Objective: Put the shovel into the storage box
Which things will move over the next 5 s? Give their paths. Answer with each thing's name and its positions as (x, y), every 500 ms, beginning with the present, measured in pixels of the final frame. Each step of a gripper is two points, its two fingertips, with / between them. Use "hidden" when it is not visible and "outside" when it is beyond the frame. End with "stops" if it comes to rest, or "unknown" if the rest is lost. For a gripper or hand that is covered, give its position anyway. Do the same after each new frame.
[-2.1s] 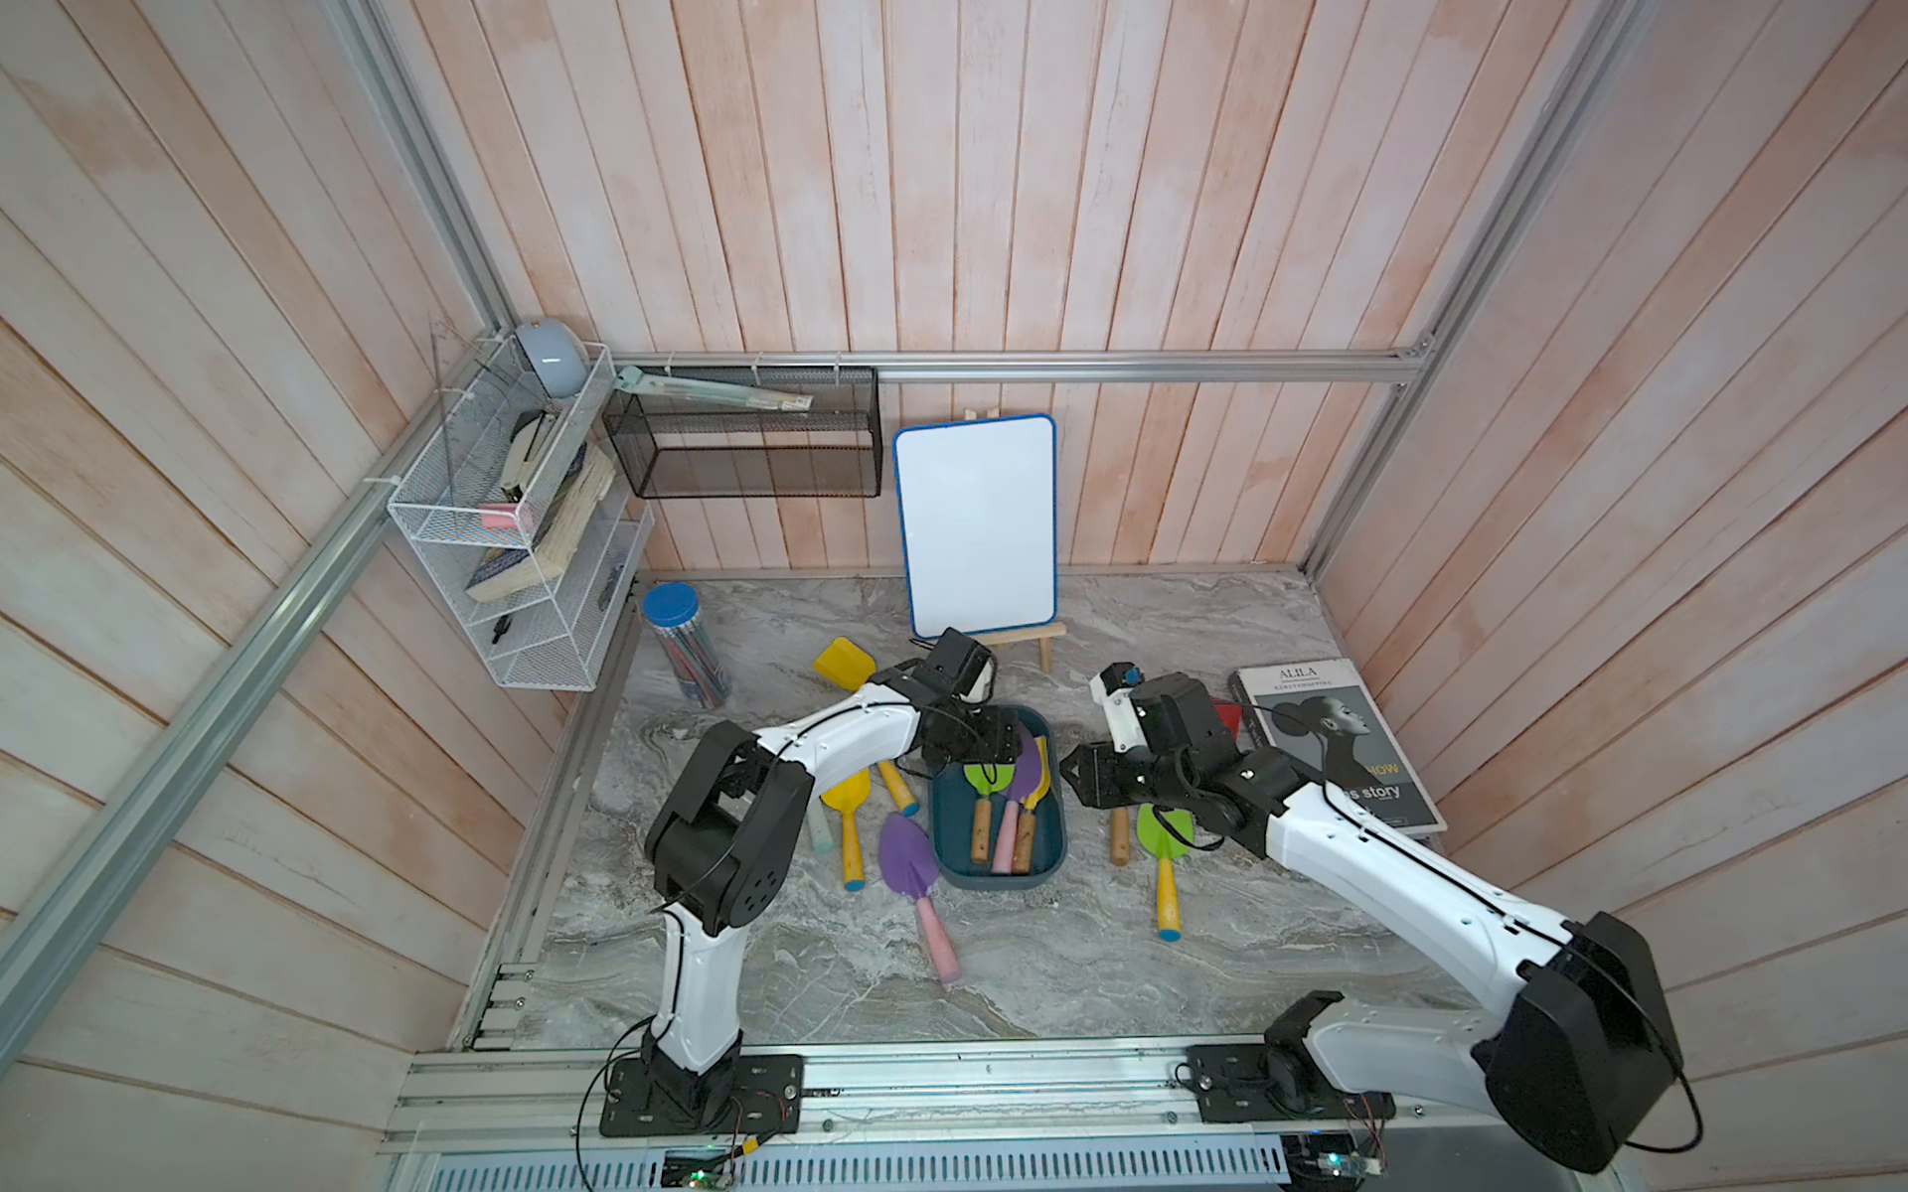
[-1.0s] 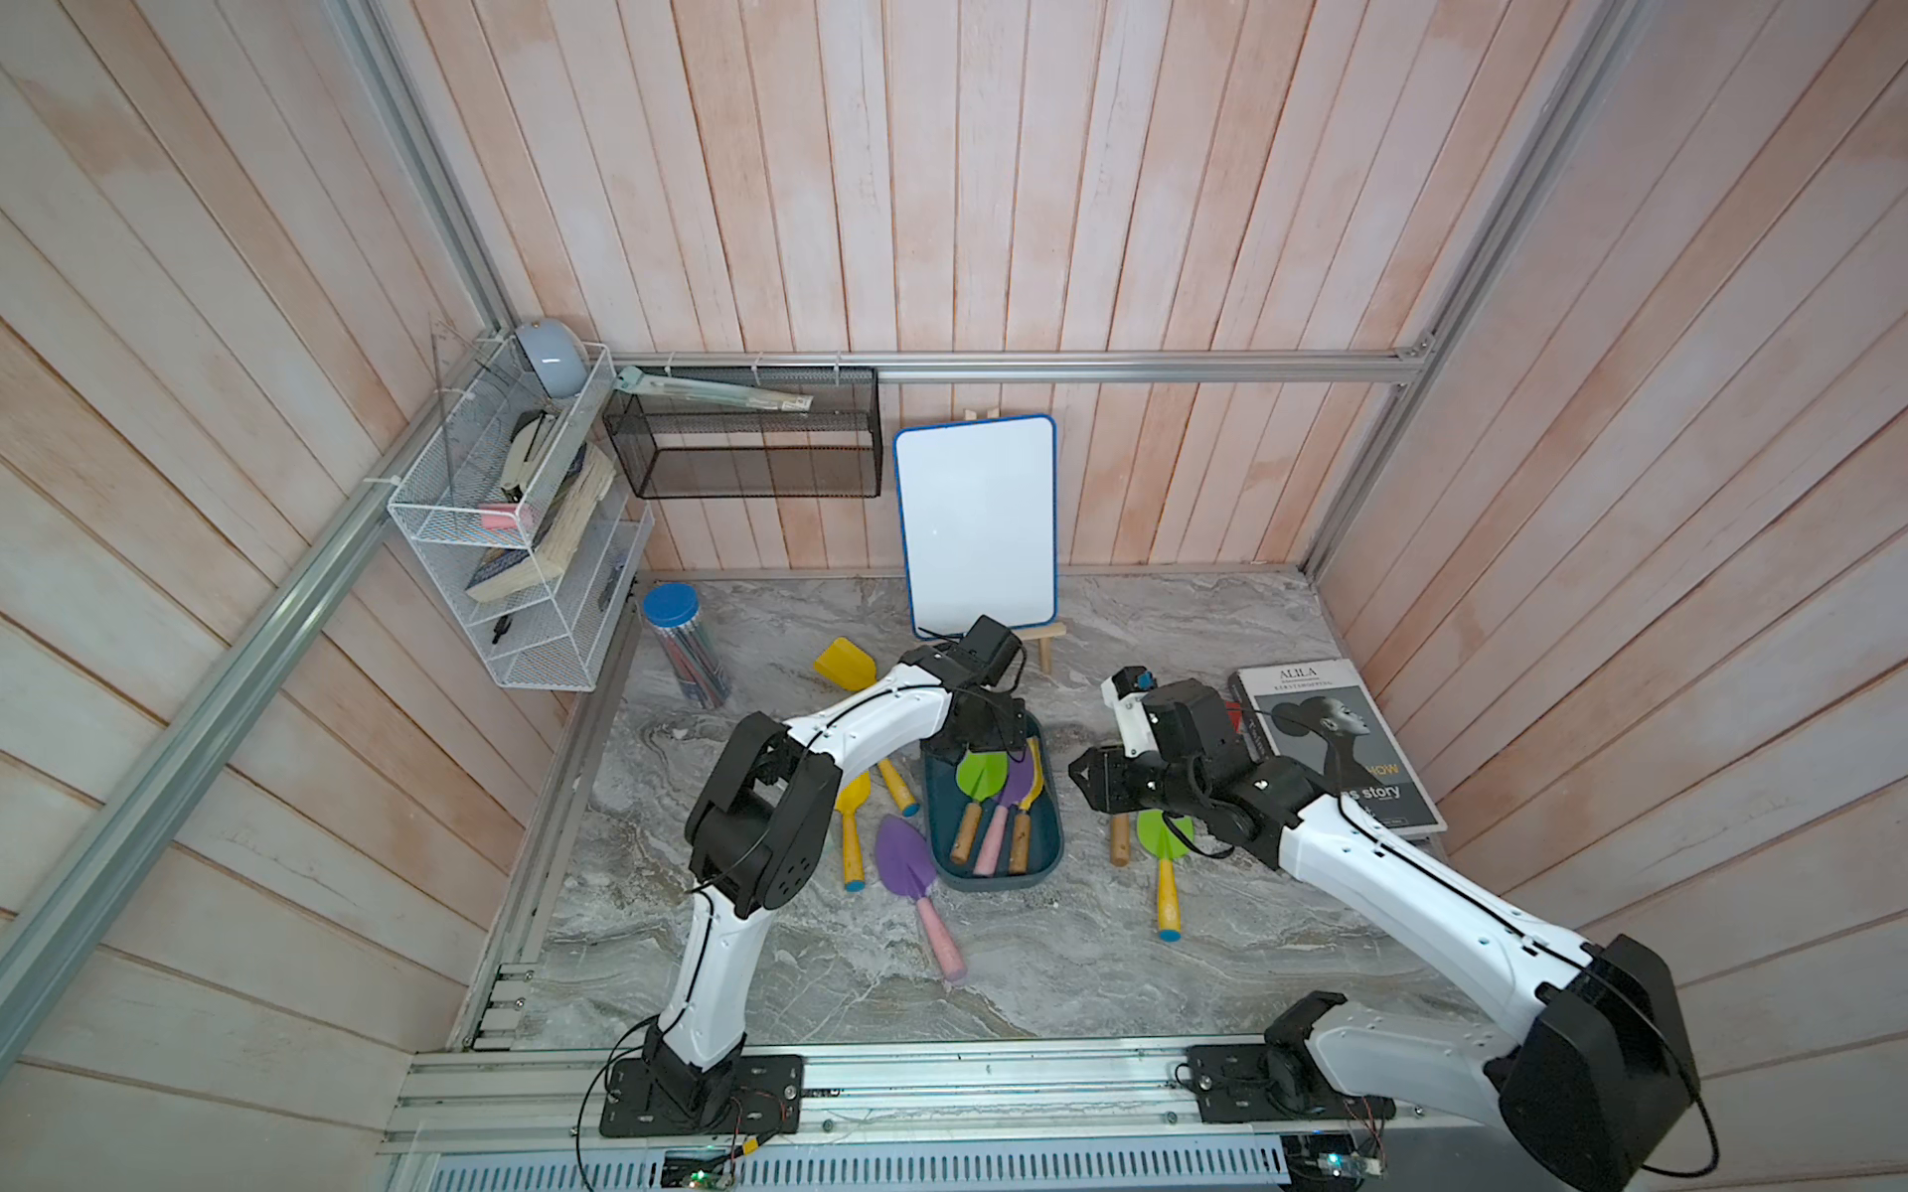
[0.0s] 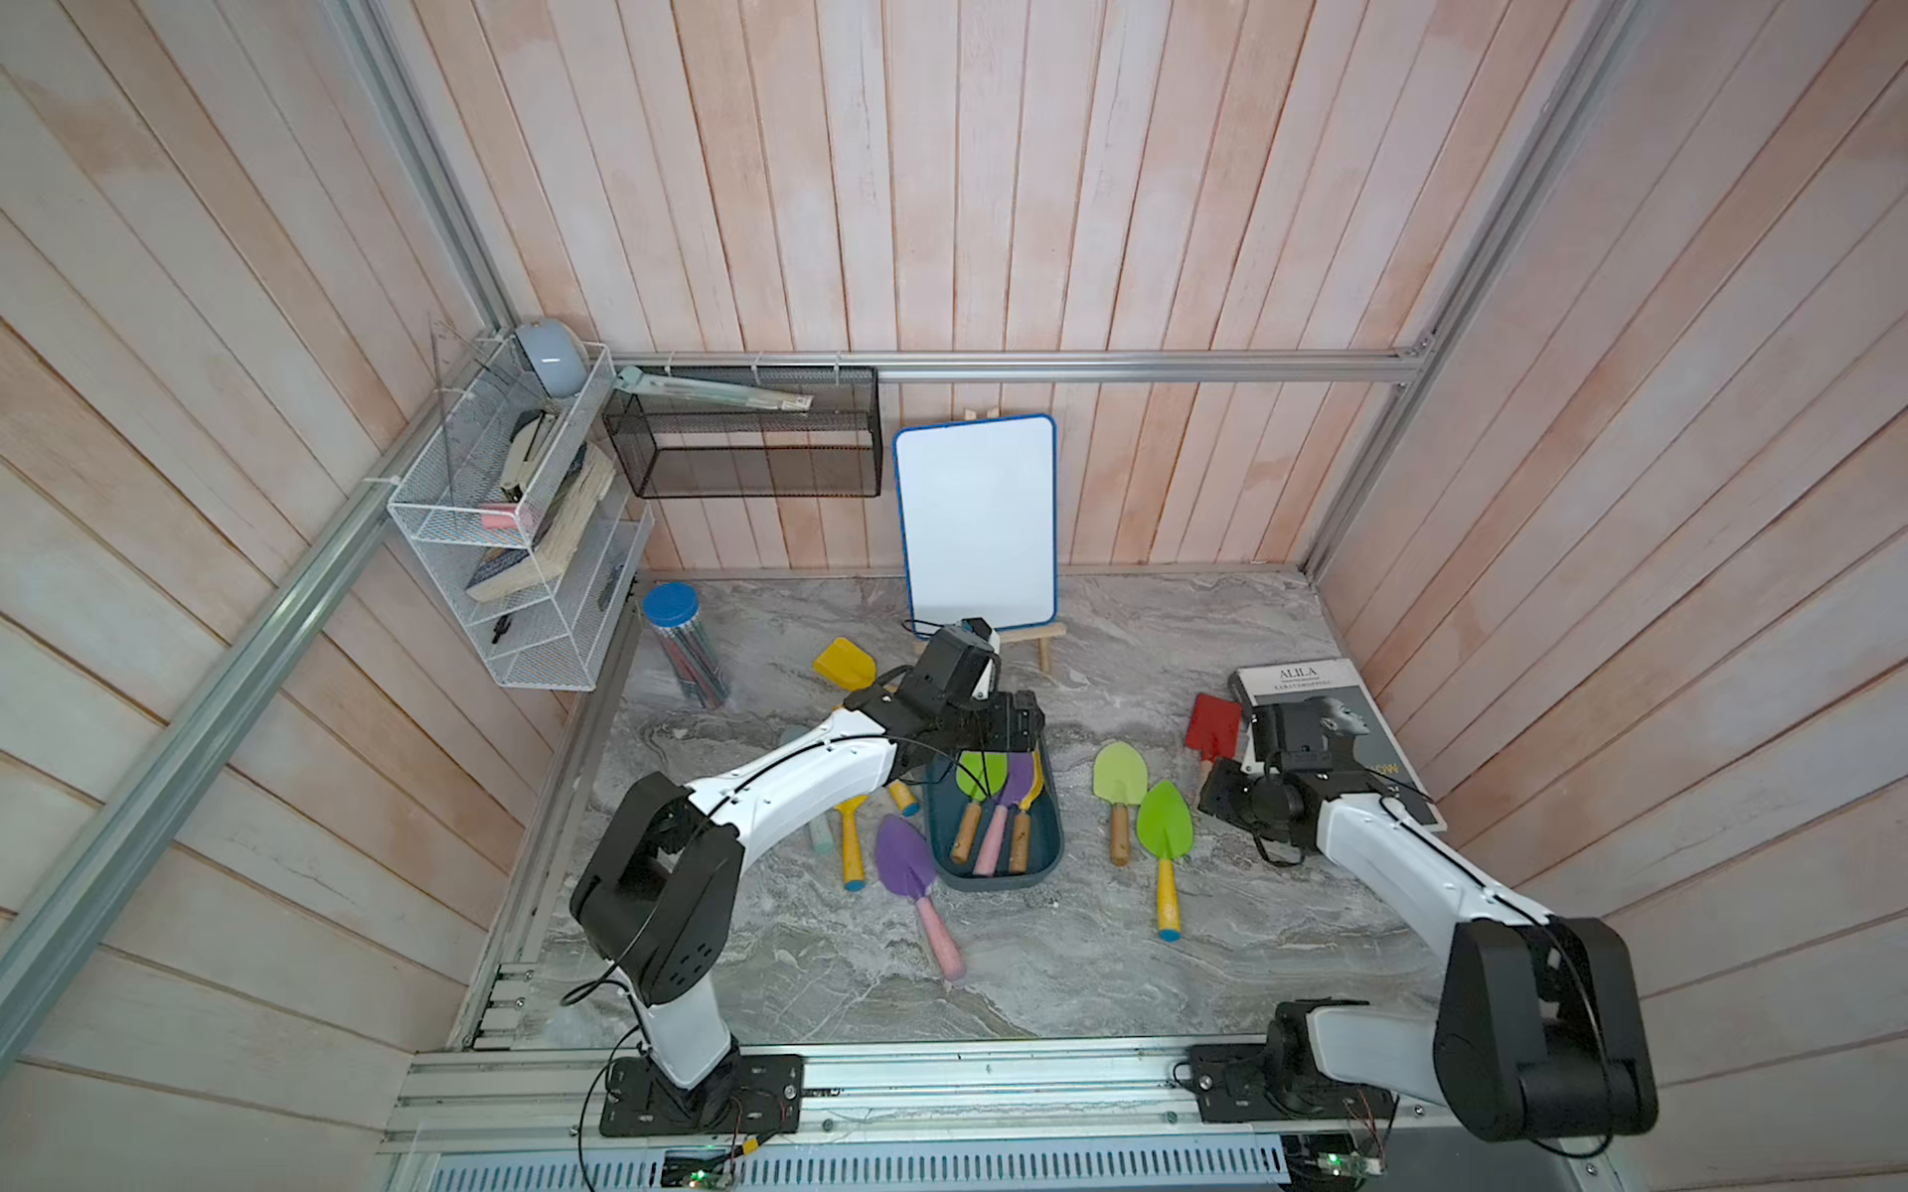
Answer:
red shovel with wooden handle: (1210, 742) (1207, 742) (1201, 730) (1154, 700) (1077, 688) (1054, 697) (1050, 694) (1046, 696) (1050, 694) (1040, 702) (1018, 718)
robot's left gripper: (982, 721)/(1043, 721) (980, 707)/(1041, 709) (976, 709)/(1036, 709) (983, 715)/(1039, 715) (1000, 704)/(1048, 704) (1003, 701)/(1035, 699) (1006, 702)/(1034, 699) (1012, 696)/(1029, 694) (1029, 684)/(1030, 684) (1018, 690)/(1019, 690) (995, 710)/(997, 710)
robot's right gripper: (1204, 792)/(1235, 806) (1192, 788)/(1218, 799) (1196, 792)/(1211, 799) (1161, 748)/(1177, 750) (1084, 760)/(1100, 758) (1070, 766)/(1086, 764) (1065, 768)/(1080, 767) (1060, 765)/(1076, 763) (1059, 770)/(1075, 768) (1050, 765)/(1088, 762) (1058, 758)/(1096, 754)

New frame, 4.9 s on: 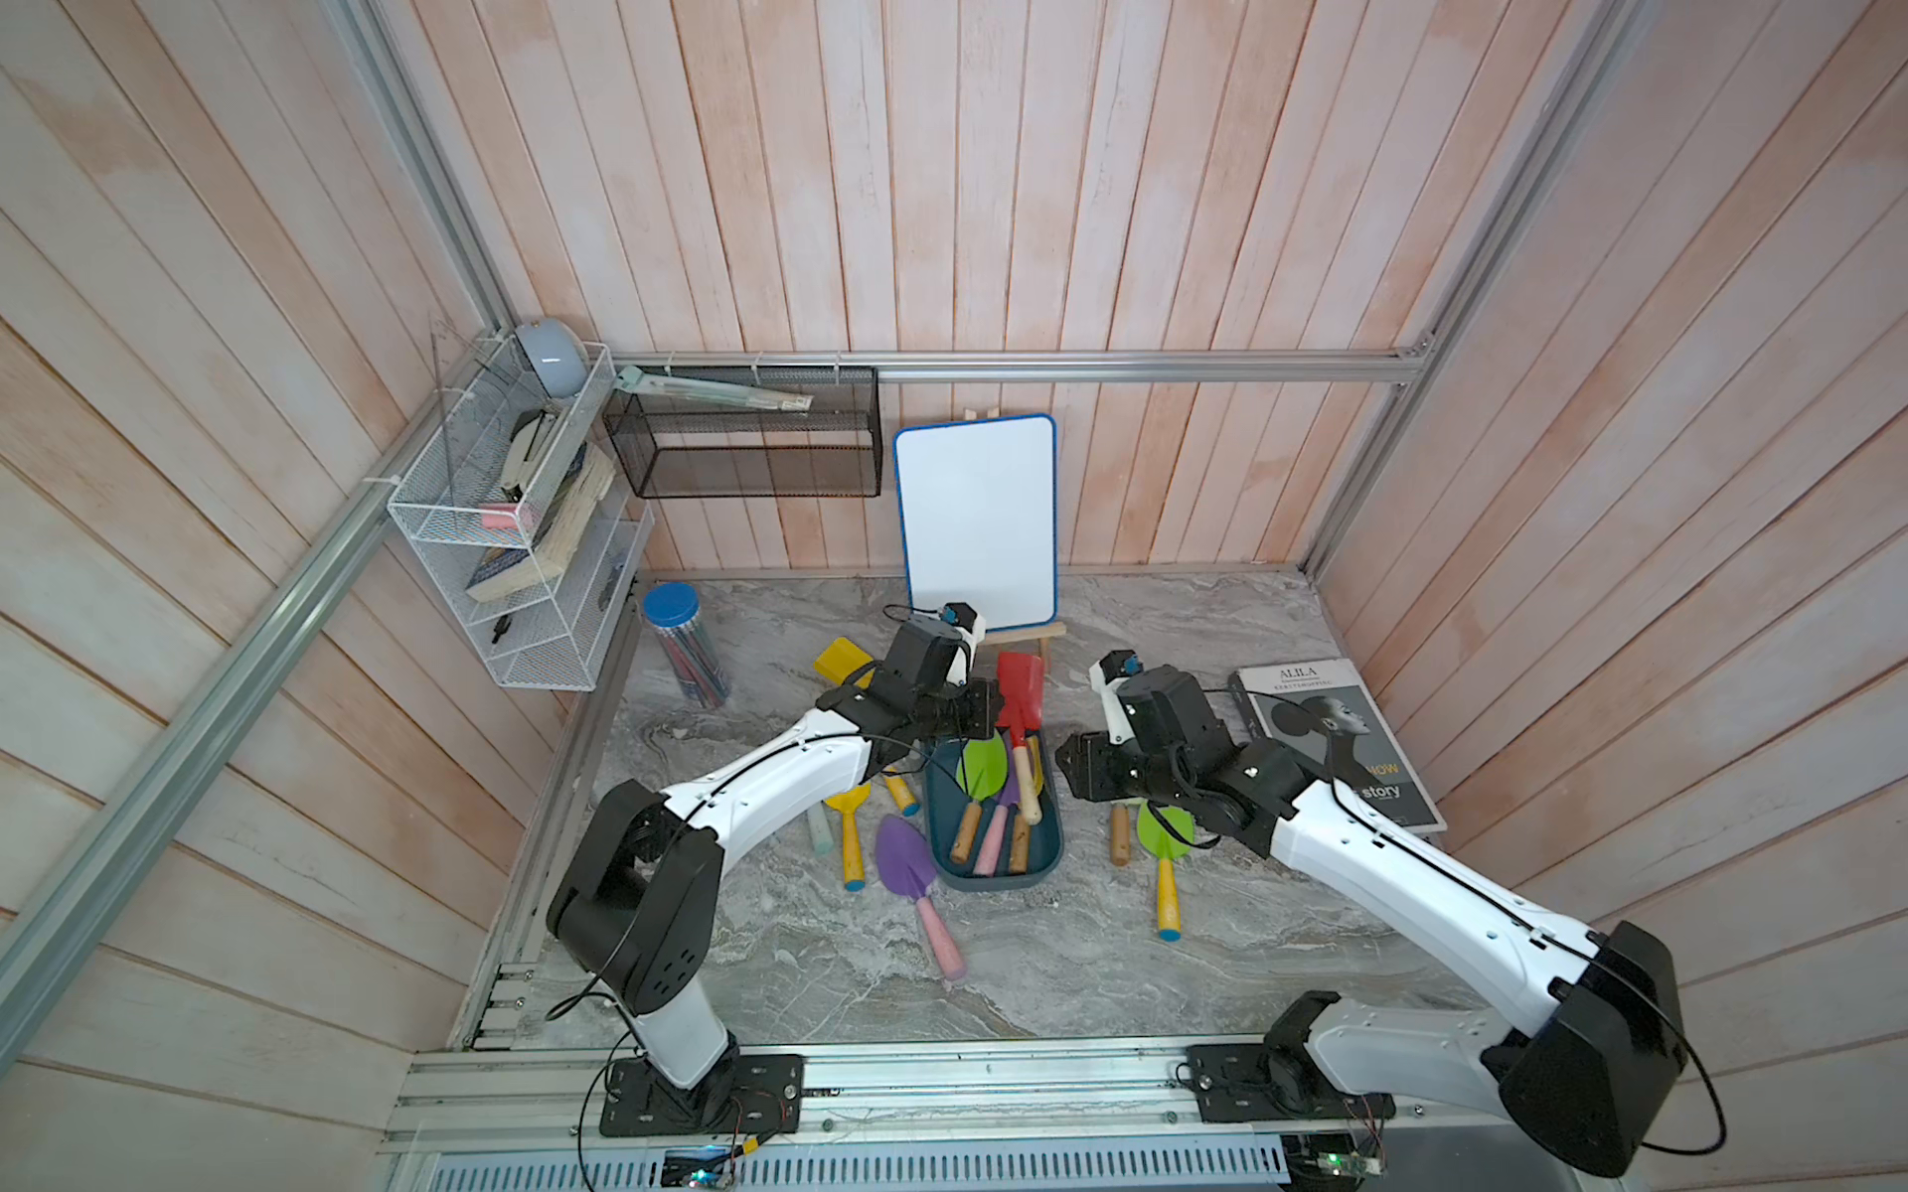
red shovel with wooden handle: (1022, 715) (1000, 728) (986, 744) (986, 753) (989, 759) (993, 765) (996, 772) (996, 776) stops
robot's left gripper: (999, 702)/(1001, 702) (980, 715)/(981, 716) (967, 732)/(968, 733) (970, 735)/(971, 735) (971, 737)/(973, 737) (978, 751)/(979, 752) (977, 758)/(978, 759) (969, 766)/(982, 768) (960, 765)/(990, 769) (961, 742)/(1008, 749) (983, 708)/(1035, 715)
robot's right gripper: (1057, 756)/(1096, 753) (1059, 763)/(1097, 760) (1060, 769)/(1098, 766) (1058, 772)/(1096, 768) (1057, 775)/(1094, 771) (1057, 775)/(1094, 771) (1056, 775)/(1094, 771) (1054, 773)/(1091, 769) (1053, 773)/(1090, 769) (1082, 781)/(1121, 781) (1100, 828)/(1140, 831)

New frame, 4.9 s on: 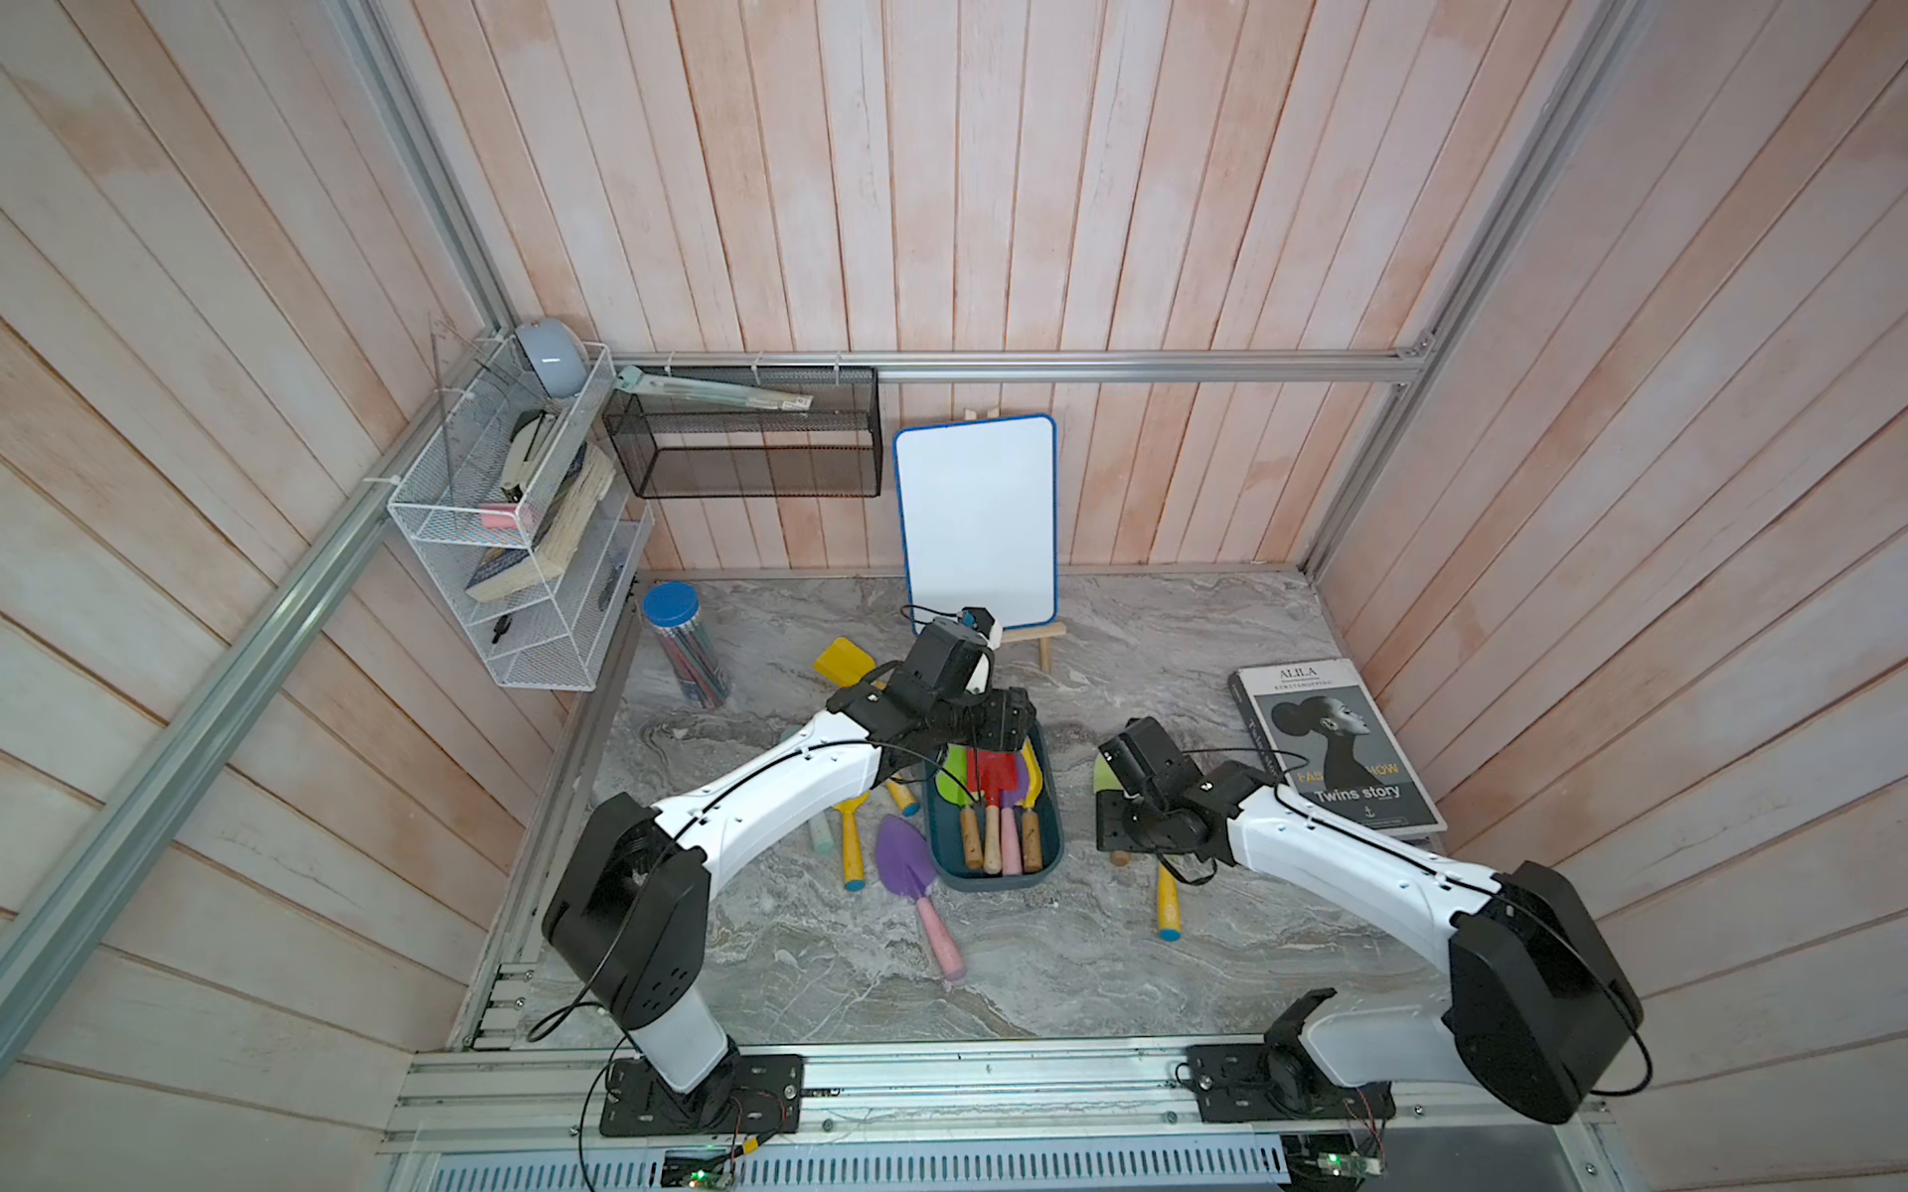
pale green shovel with wooden handle: (1121, 793) (1118, 793) (1112, 778) (1110, 736) (1084, 736) (1069, 733) (1053, 727) (1054, 721) (1027, 726) (1003, 740) (983, 752)
robot's left gripper: (982, 709)/(1034, 715) (981, 719)/(1032, 725) (980, 718)/(1031, 725) (988, 732)/(1038, 737) (1013, 721)/(1054, 721) (1016, 714)/(1049, 709) (1032, 715)/(1045, 712) (1037, 710)/(1039, 710) (1013, 718)/(1015, 717) (987, 728)/(989, 727) (969, 736)/(970, 736)
robot's right gripper: (1100, 824)/(1140, 827) (1102, 844)/(1136, 847) (1107, 842)/(1124, 843) (1107, 797)/(1126, 798) (1086, 802)/(1103, 801) (1075, 801)/(1092, 799) (1060, 793)/(1077, 791) stops

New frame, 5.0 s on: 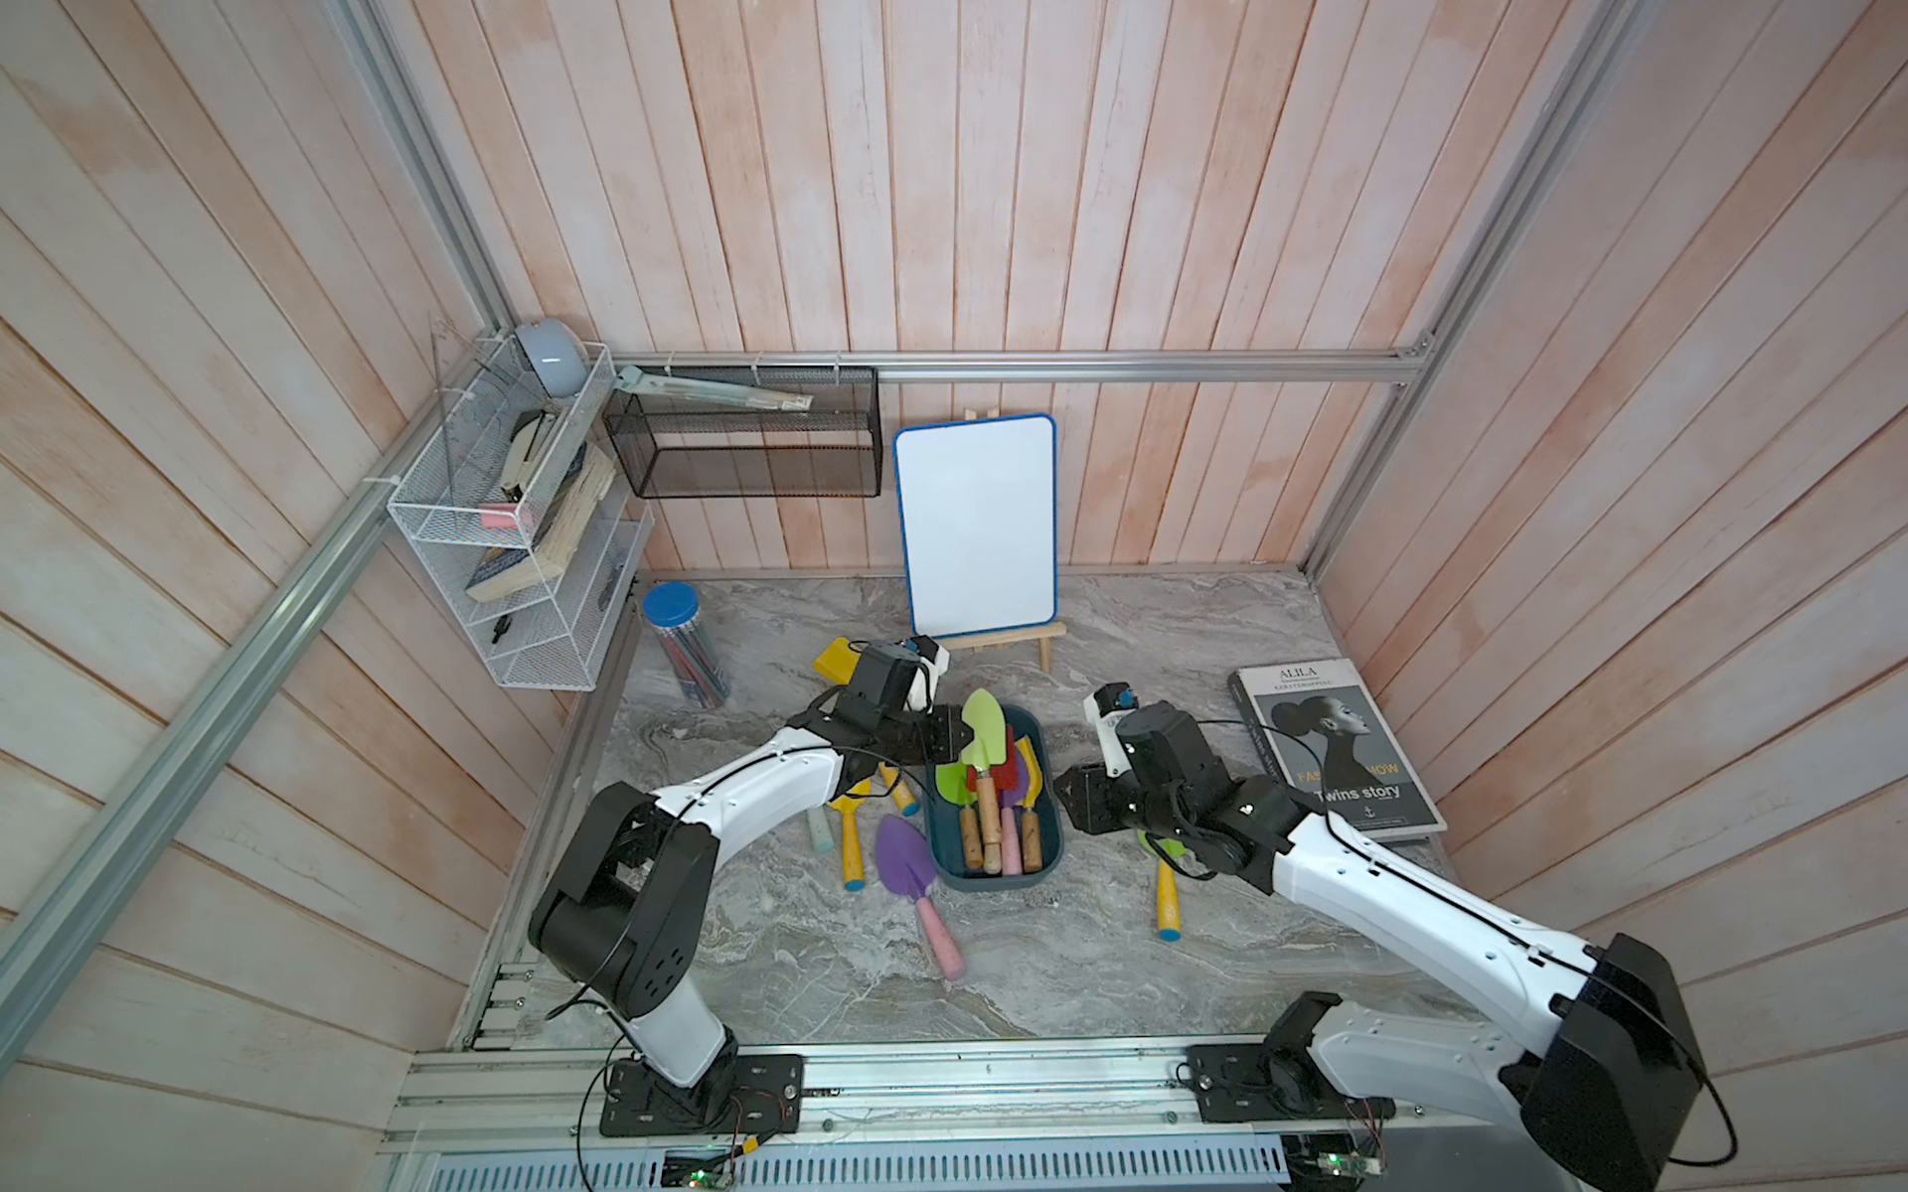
pale green shovel with wooden handle: (984, 751) (975, 760) (975, 768) (975, 775) (981, 781) (981, 784) (968, 789) stops
robot's left gripper: (970, 736)/(971, 736) (963, 744)/(964, 744) (962, 752)/(964, 752) (963, 758)/(965, 758) (961, 764)/(976, 763) (955, 758)/(988, 758) (949, 742)/(988, 744) (951, 740)/(991, 742) (966, 718)/(1013, 720) stops
robot's right gripper: (1056, 786)/(1088, 781) (1055, 786)/(1087, 781) (1054, 788)/(1086, 783) (1054, 789)/(1086, 784) (1054, 789)/(1086, 784) (1054, 789)/(1086, 784) (1054, 789)/(1087, 784) (1061, 788)/(1094, 784) (1130, 836)/(1168, 841) (1155, 900)/(1197, 911) (1151, 913)/(1191, 924)

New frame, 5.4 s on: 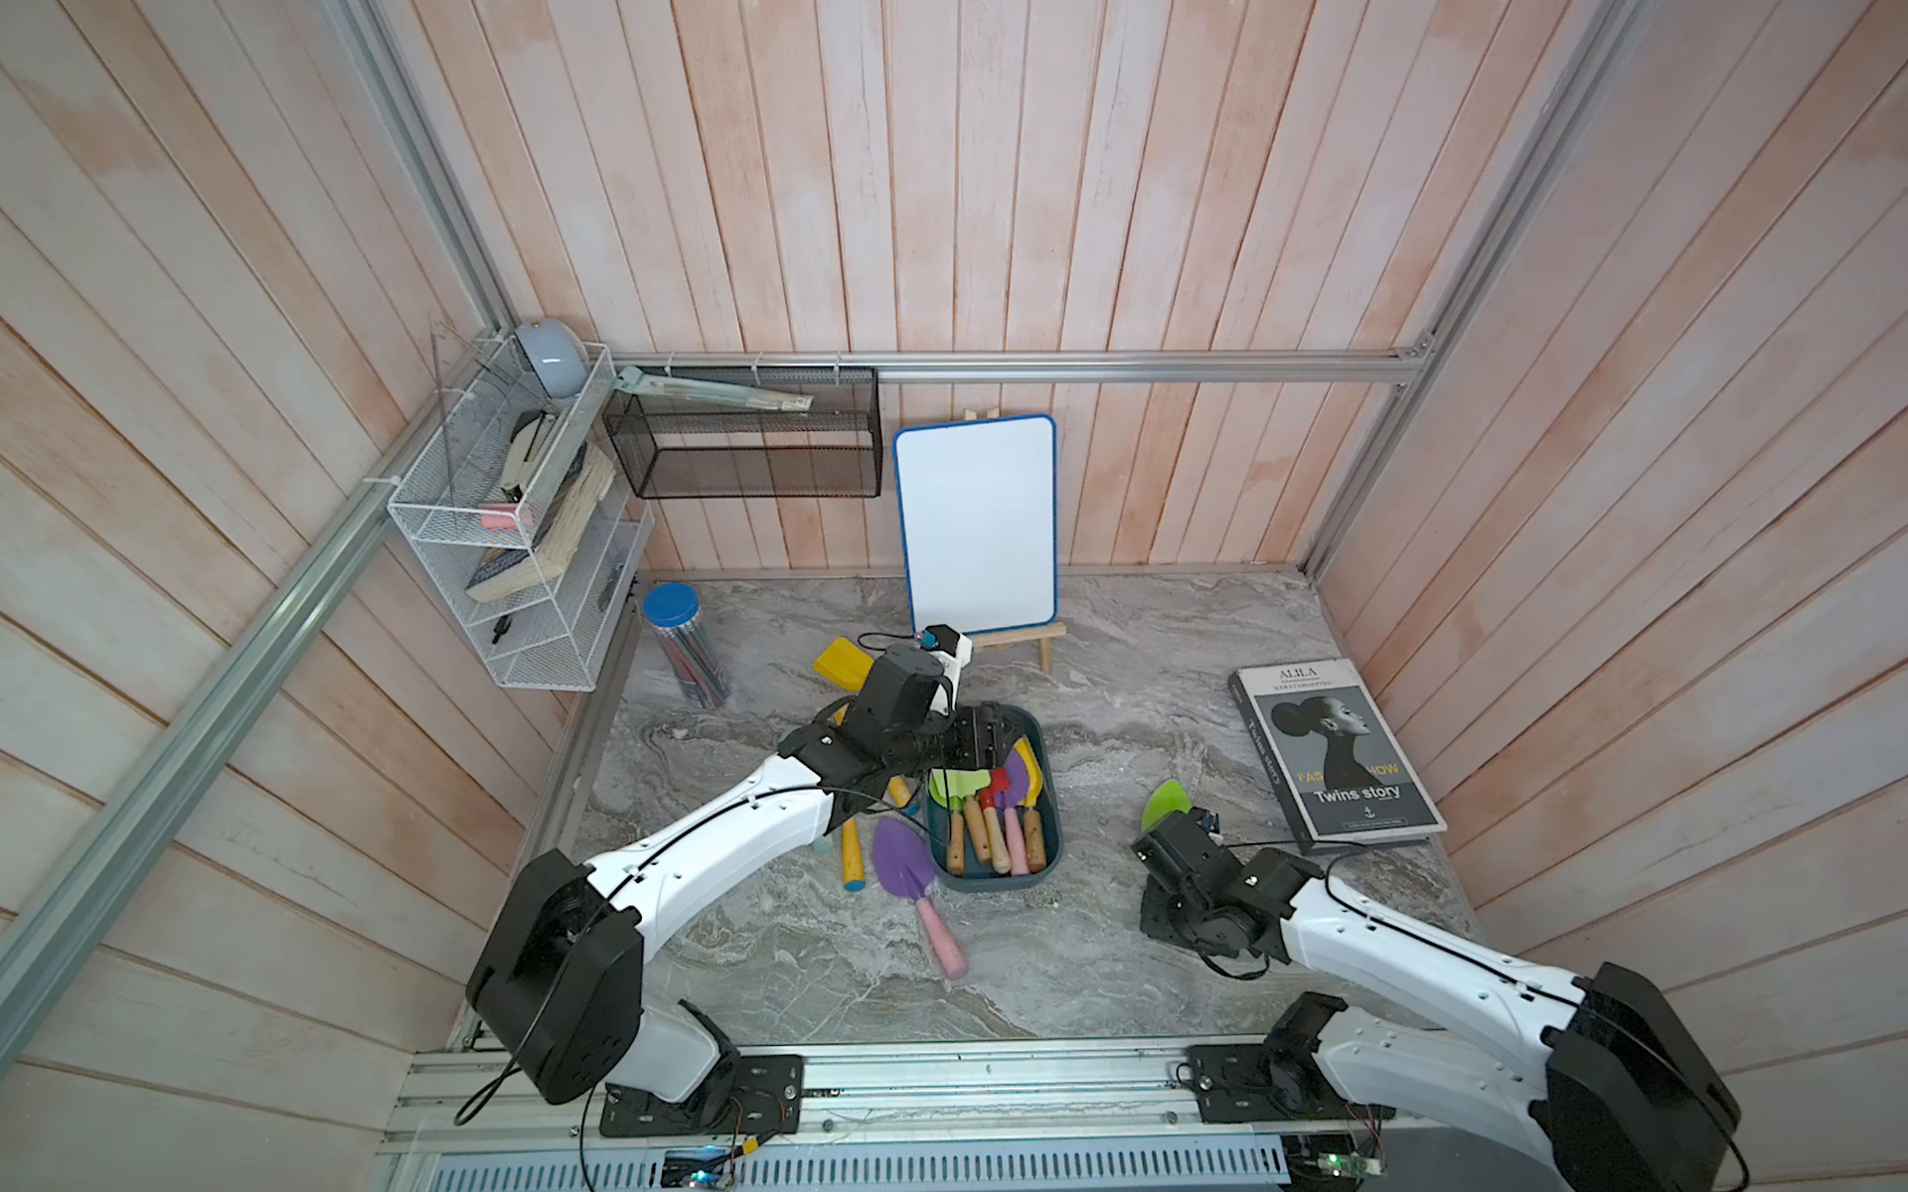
green shovel with yellow handle: (1169, 849) (1132, 803) (1095, 758) (1063, 732) (1054, 733) (1055, 728) (1035, 735) (1011, 745) (1004, 761) (1003, 774) (1006, 782)
robot's left gripper: (975, 727)/(1022, 727) (990, 737)/(1035, 738) (1006, 733)/(1048, 735) (1014, 739)/(1050, 740) (1029, 730)/(1039, 730) (1037, 724)/(1039, 724) (1023, 727)/(1025, 727) (992, 736)/(994, 736) (985, 751)/(988, 751) (985, 766)/(987, 765) (993, 774)/(995, 773)
robot's right gripper: (1156, 914)/(1178, 921) (1141, 839)/(1161, 842) (1105, 829)/(1125, 828) (1071, 818)/(1090, 815) (1064, 821)/(1082, 818) stops

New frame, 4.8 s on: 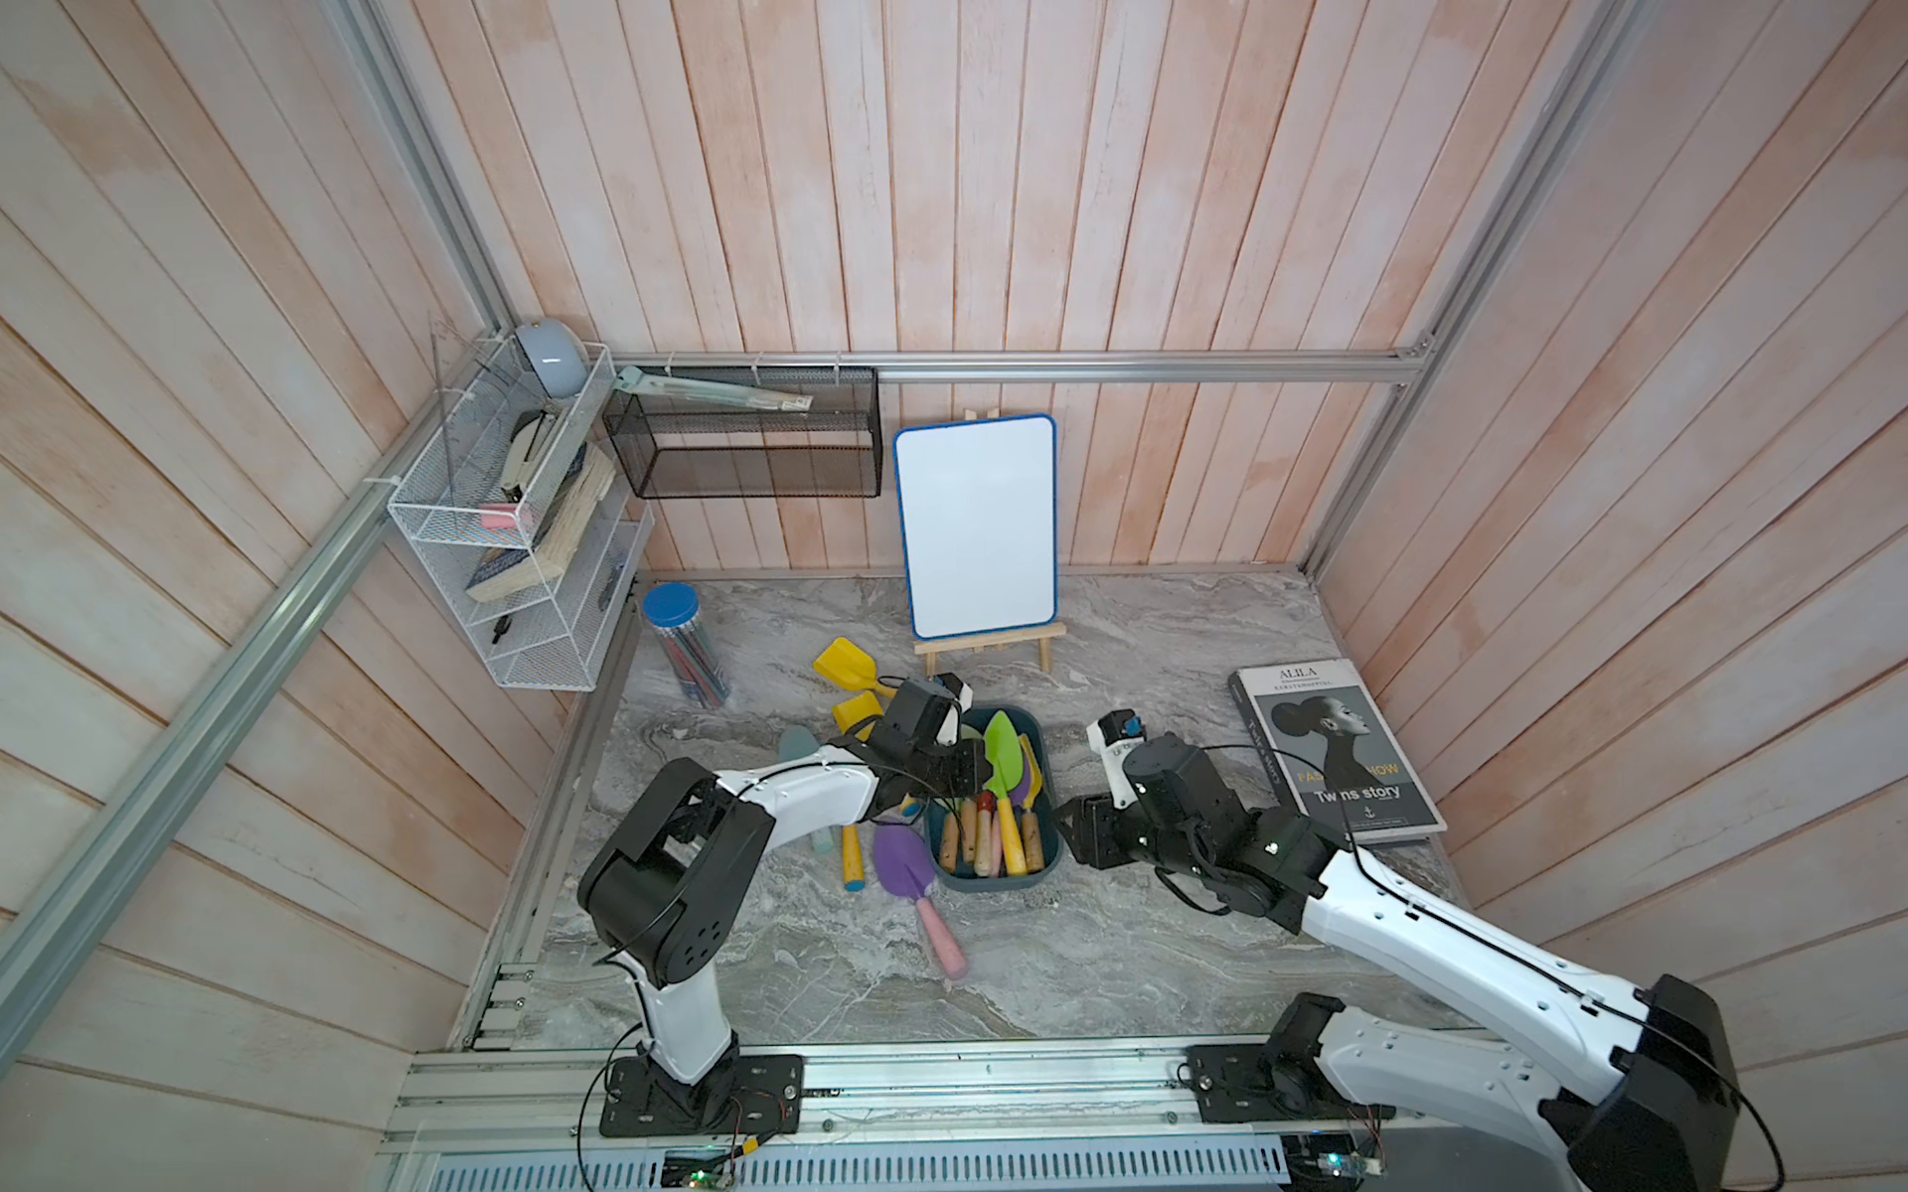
purple shovel with pink handle: (918, 888) (918, 888) (918, 888) (918, 888) (918, 888) (918, 888) (918, 888) (918, 888) (915, 890) (903, 890) (883, 857)
robot's left gripper: (989, 772)/(990, 772) (991, 773)/(997, 773) (976, 768)/(1009, 766) (965, 744)/(1009, 744) (937, 715)/(986, 709) (911, 838)/(960, 824) (907, 953)/(956, 928) (915, 965)/(963, 939) (930, 958)/(952, 946) (921, 955)/(939, 944) (890, 933)/(908, 921)

